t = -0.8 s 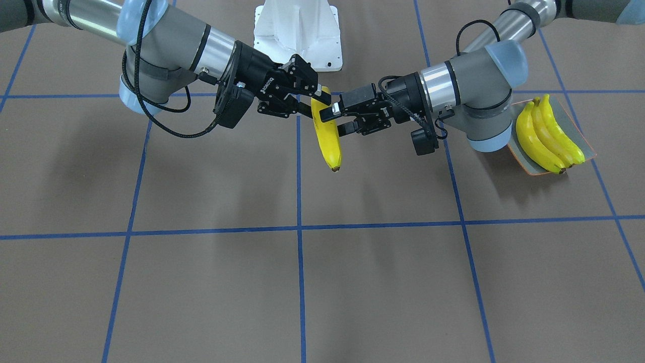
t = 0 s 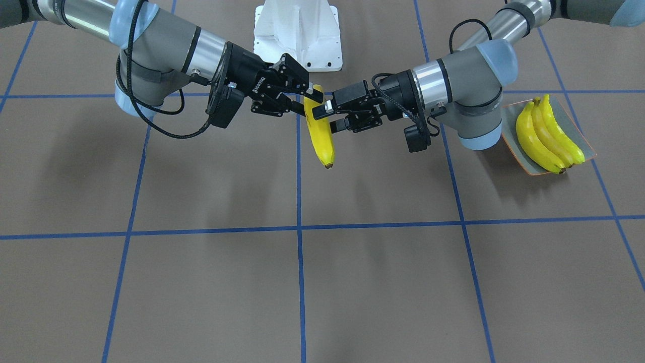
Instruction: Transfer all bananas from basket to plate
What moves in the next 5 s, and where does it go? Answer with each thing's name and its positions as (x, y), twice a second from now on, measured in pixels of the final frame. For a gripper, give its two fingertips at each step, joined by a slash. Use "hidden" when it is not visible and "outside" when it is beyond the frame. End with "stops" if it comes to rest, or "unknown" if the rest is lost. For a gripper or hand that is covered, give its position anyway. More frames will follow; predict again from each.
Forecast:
yellow banana: (319, 128) (323, 127) (327, 126) (331, 125) (368, 129) (405, 132) (441, 136) (476, 138) (506, 138) (531, 134) (531, 136)
robot's left gripper: (326, 129)/(314, 115) (325, 129)/(313, 114) (318, 125)/(311, 117) (324, 128)/(318, 121) (374, 159)/(368, 155) (410, 164)/(400, 162) (438, 138)/(425, 139) (472, 141)/(458, 144) (505, 140)/(490, 143) (526, 133)/(510, 138) (532, 135)/(517, 141)
robot's right gripper: (322, 99)/(310, 112) (324, 95)/(312, 109) (326, 95)/(314, 108) (314, 76)/(293, 105) (273, 94)/(254, 119) (231, 130)/(210, 150) (183, 161)/(158, 178) (117, 185)/(85, 196) (24, 191)/outside (6, 189)/outside (6, 188)/outside

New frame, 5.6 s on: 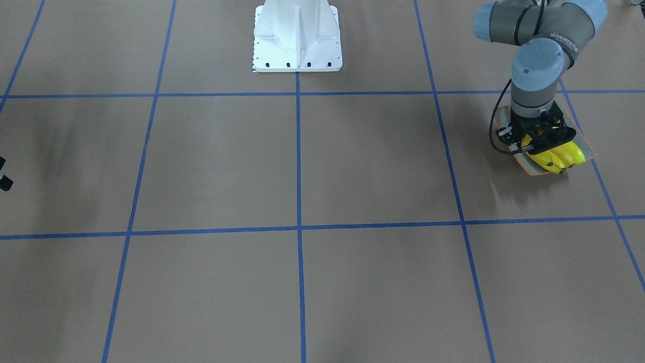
robot's left gripper: (533, 138)/(518, 144) (540, 136)/(517, 146) (541, 133)/(505, 146) (525, 137)/(487, 141) (571, 145)/(529, 140) (644, 154)/(602, 149) outside/(632, 151) outside/(644, 149) outside outside outside
robot's right gripper: (8, 187)/outside (9, 184)/outside outside outside outside outside outside outside stops

